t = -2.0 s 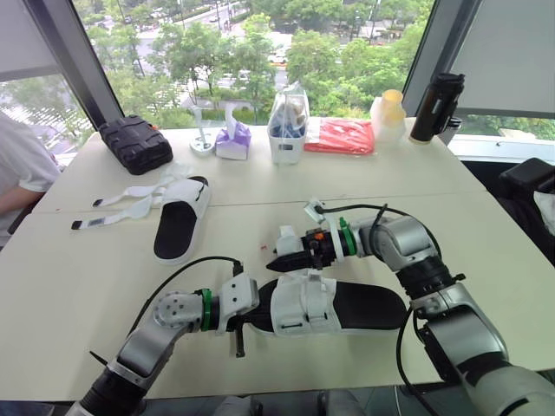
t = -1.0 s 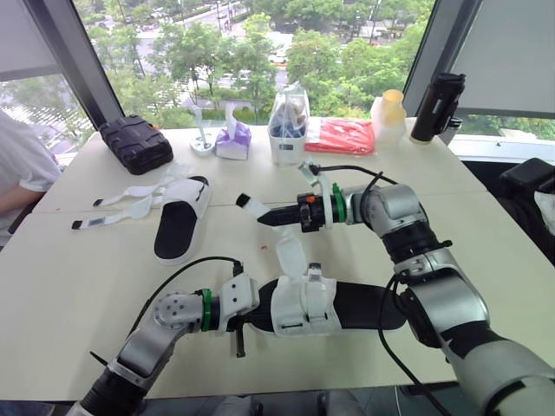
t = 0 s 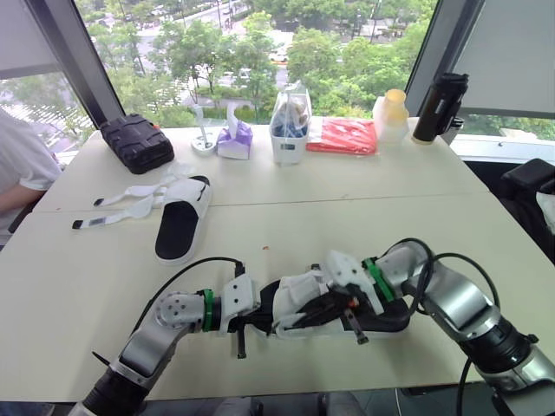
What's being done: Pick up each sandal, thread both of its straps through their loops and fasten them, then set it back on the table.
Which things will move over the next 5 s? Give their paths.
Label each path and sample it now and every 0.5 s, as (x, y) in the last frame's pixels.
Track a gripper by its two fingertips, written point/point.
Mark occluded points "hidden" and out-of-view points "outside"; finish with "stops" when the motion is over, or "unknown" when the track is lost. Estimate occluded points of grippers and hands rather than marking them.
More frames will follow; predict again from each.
right gripper: (288, 320)/(284, 328) (300, 341)/(337, 374) (349, 332)/(375, 374) (360, 332)/(370, 367) (347, 343)/(349, 371) (328, 341)/(325, 354) (317, 339)/(314, 354) (314, 341)/(310, 370) (308, 346)/(304, 365) (292, 312)/(289, 318) (284, 291)/(281, 293)

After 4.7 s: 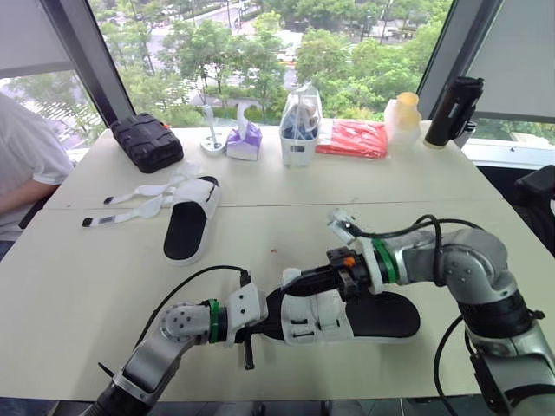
right gripper: (284, 288)/(281, 290) (284, 292)/(282, 295) (285, 297)/(283, 300) (287, 294)/(284, 297) (290, 297)/(287, 300) (293, 310)/(290, 315) (297, 326)/(294, 331) (315, 330)/(316, 353) (334, 331)/(341, 375) (322, 343)/(323, 384) (316, 342)/(318, 383)

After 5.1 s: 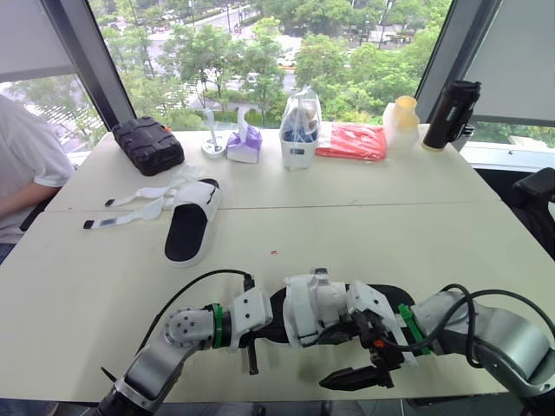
left gripper: (295, 326)/(293, 331) (292, 325)/(290, 330) (293, 326)/(292, 331) (295, 328)/(293, 333) (296, 330)/(294, 335) (297, 340)/(295, 345) (297, 346)/(295, 351) (300, 345)/(299, 350) (300, 342)/(298, 347) stops
right gripper: (316, 341)/(318, 383) (316, 330)/(314, 368) (314, 335)/(312, 375) (315, 345)/(312, 378) (319, 363)/(317, 377) (336, 395)/(335, 400) (343, 403)/(344, 409) (316, 348)/(317, 354) (296, 314)/(297, 319) (289, 274)/(290, 305) (287, 267)/(287, 301)

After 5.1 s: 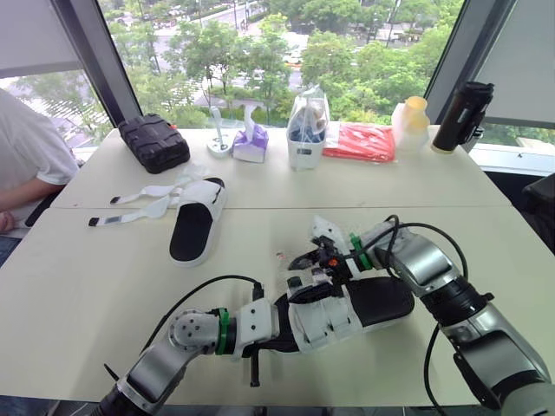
white and black sandal: (335, 314) (335, 314) (335, 313) (330, 308) (327, 306) (324, 305) (320, 303) (317, 303) stops
white and black sandal: (197, 221) (197, 221) (197, 221) (193, 222) (191, 222) (187, 222) (181, 222) (174, 222) (170, 221) stops
left gripper: (300, 340)/(298, 345) (300, 340)/(298, 345) (300, 340)/(298, 345) (298, 336)/(296, 341) (296, 334)/(294, 339) (291, 329)/(289, 335) (282, 322)/(281, 328) (265, 308)/(263, 313) (243, 291)/(242, 295) (240, 288)/(239, 291) (242, 287)/(241, 290)
right gripper: (287, 268)/(287, 301) (286, 283)/(288, 288) (279, 271)/(282, 276) (280, 267)/(282, 272) (280, 272)/(283, 276) (295, 259)/(297, 269) (320, 231)/(321, 251) (338, 230)/(340, 254) (328, 260)/(335, 281) (299, 278)/(309, 291) (283, 299)/(291, 300)

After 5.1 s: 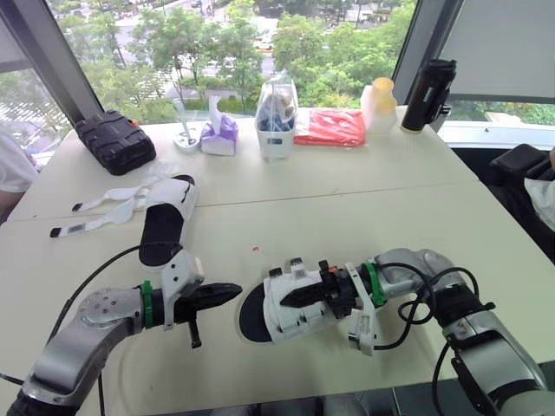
white and black sandal: (313, 302) (343, 217) (376, 207) (376, 207) (376, 208) (379, 210) stops
white and black sandal: (167, 221) (169, 221) (167, 221) (166, 221) (167, 221) (170, 220) (170, 219) (170, 219) (171, 219) (188, 234) (214, 258)
left gripper: (242, 287)/(241, 290) (249, 284)/(248, 288) (254, 284)/(253, 288) (255, 283)/(254, 286) (224, 259)/(242, 268) (147, 207)/(203, 228) (135, 184)/(173, 210) (154, 176)/(173, 203) (169, 181)/(177, 198) (197, 203)/(197, 214) (233, 235)/(230, 244)
right gripper: (279, 303)/(288, 302) (317, 190)/(320, 201) (365, 176)/(367, 187) (369, 170)/(368, 191) (360, 184)/(356, 214) (325, 215)/(318, 255) (304, 221)/(294, 256) (300, 219)/(289, 253) (301, 218)/(287, 251) (310, 215)/(296, 248) (325, 212)/(311, 244)

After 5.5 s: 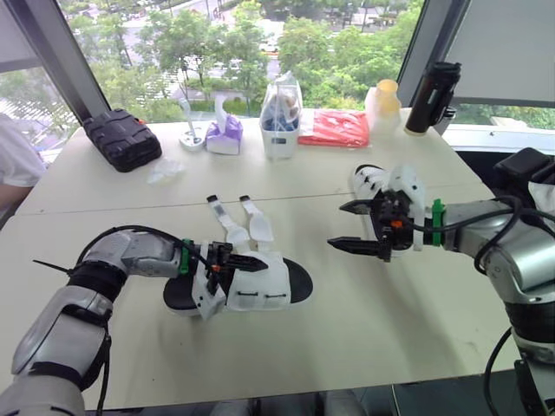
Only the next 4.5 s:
white and black sandal: (382, 209) (383, 210) (384, 211) (379, 210) (373, 208) (370, 206) stops
white and black sandal: (241, 283) (254, 261) (259, 259) (255, 259) (250, 260) (247, 260) (247, 260) (243, 261) (237, 263) (238, 263)
left gripper: (269, 266)/(262, 274) (280, 244)/(273, 253) (282, 237)/(273, 252) (263, 224)/(256, 249) (226, 212)/(234, 238) (204, 208)/(221, 232) (203, 215)/(222, 233) (199, 212)/(220, 230) (206, 215)/(222, 226) (222, 220)/(228, 223)
right gripper: (339, 208)/(326, 241) (336, 211)/(324, 244) (335, 211)/(323, 245) (329, 217)/(319, 245) (318, 227)/(313, 242) (304, 239)/(302, 245) (285, 251)/(284, 257) (275, 256)/(275, 261) (267, 258)/(267, 263) (268, 258)/(268, 263)

